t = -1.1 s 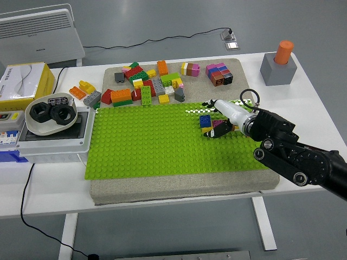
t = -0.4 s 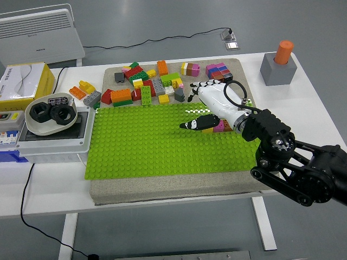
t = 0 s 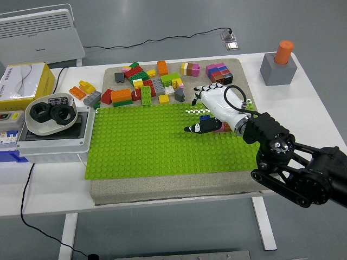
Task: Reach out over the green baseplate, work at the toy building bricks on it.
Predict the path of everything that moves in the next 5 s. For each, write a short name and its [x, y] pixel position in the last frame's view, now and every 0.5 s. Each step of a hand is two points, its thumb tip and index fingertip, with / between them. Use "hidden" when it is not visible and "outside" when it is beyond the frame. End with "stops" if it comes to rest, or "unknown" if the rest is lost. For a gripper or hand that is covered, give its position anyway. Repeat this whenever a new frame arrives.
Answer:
white and black robot hand: [184, 129]/[192, 105] [190, 136]/[197, 113] [194, 137]/[204, 116] [193, 139]/[203, 117] [193, 141]/[203, 119] [194, 142]/[204, 121] [196, 141]/[206, 121] [198, 141]/[207, 120] stops

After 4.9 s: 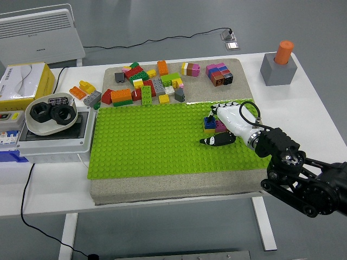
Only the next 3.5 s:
white and black robot hand: [200, 141]/[209, 121] [200, 141]/[209, 121] [200, 141]/[209, 121] [200, 140]/[209, 121] [201, 127]/[211, 108] [205, 118]/[217, 99] [220, 118]/[233, 100] [241, 98]/[255, 82]

